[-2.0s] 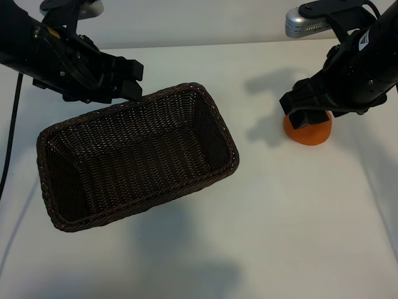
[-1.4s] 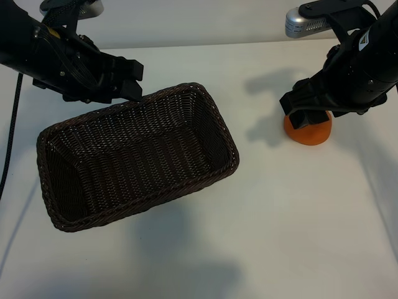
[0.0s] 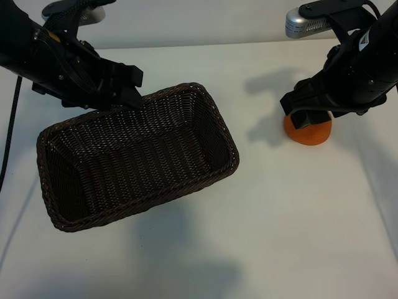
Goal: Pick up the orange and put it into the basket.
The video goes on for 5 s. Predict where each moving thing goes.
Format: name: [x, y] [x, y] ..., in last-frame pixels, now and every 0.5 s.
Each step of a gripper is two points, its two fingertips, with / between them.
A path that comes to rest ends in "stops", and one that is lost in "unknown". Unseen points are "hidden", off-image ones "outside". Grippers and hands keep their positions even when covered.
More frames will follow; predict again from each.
dark brown wicker basket: [137, 157] [137, 157] [137, 157] [137, 157] [137, 157] [137, 157] [137, 157] [138, 157] [141, 159] [143, 161] [137, 167]
robot's left gripper: [113, 101]/[140, 100] [60, 109]/[92, 110] [10, 138]/[46, 137] [20, 185]/[54, 182] [16, 178]/[48, 170] [22, 174]/[53, 163] [30, 184]/[60, 173] [47, 193]/[75, 182] [54, 198]/[81, 188] [61, 193]/[79, 186] [62, 180]/[80, 173]
robot's right gripper: [298, 122]/[330, 112] [300, 124]/[331, 114] [300, 125]/[332, 114] [300, 125]/[332, 114] [300, 125]/[332, 114] [301, 127]/[333, 116] stops

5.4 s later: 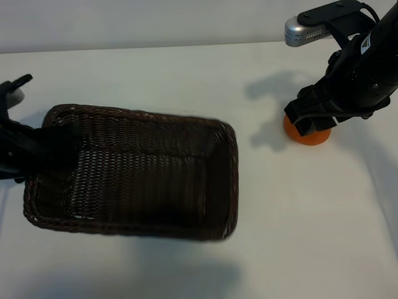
dark brown wicker basket: [132, 171] [139, 146] [145, 121] [167, 121] [177, 127] [179, 135] stops
robot's left gripper: [56, 167]/[72, 159] [69, 149]/[83, 140] [72, 121]/[84, 112] [105, 126]/[117, 118] [108, 127]/[120, 118] [112, 138]/[124, 129] [112, 138]/[124, 130] [110, 146]/[135, 128] [110, 147]/[134, 132] [71, 125]/[100, 113] [18, 92]/[53, 87]

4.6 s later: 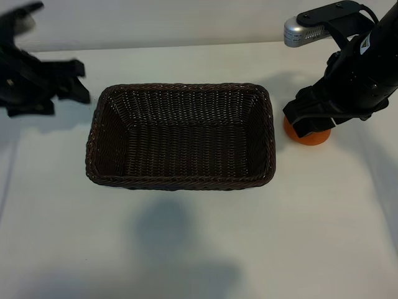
robot's left gripper: [57, 107]/[87, 97] [11, 98]/[47, 94] outside outside outside outside outside outside outside outside outside
robot's right gripper: [300, 130]/[331, 119] [300, 130]/[331, 119] [300, 130]/[332, 119] [301, 131]/[331, 119] [300, 129]/[330, 117] [300, 128]/[330, 116] [300, 128]/[330, 116] [300, 127]/[330, 115] [300, 127]/[330, 115] [299, 127]/[330, 115] [292, 111]/[323, 101]

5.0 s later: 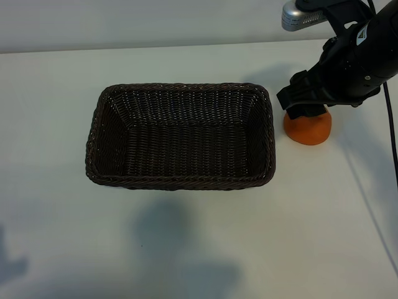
orange: [307, 122] [307, 122] [307, 122] [307, 122] [307, 122] [307, 122] [307, 122] [309, 121] [319, 114] [328, 106] [326, 72]
robot's right gripper: [292, 111]/[323, 101] [292, 109]/[323, 99] [293, 95]/[324, 85] [295, 92]/[327, 83] [299, 97]/[330, 89] [293, 99]/[322, 93] [302, 101]/[331, 97] [305, 113]/[330, 109] [317, 116]/[321, 115] [324, 95]/[328, 94] [328, 58]/[333, 57]

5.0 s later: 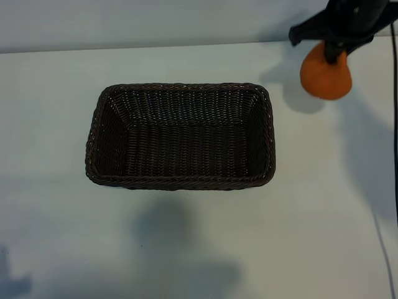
orange: [326, 72] [301, 59] [264, 92] [227, 125] [214, 142] [215, 150] stops
robot's right gripper: [328, 58]/[333, 57] [299, 42]/[304, 40] [216, 76]/[221, 74] [202, 112]/[206, 110] [205, 137]/[209, 135] [198, 145]/[216, 133] [185, 138]/[214, 118] [199, 91]/[229, 73] [291, 46]/[322, 36] [359, 31]/[391, 25] outside

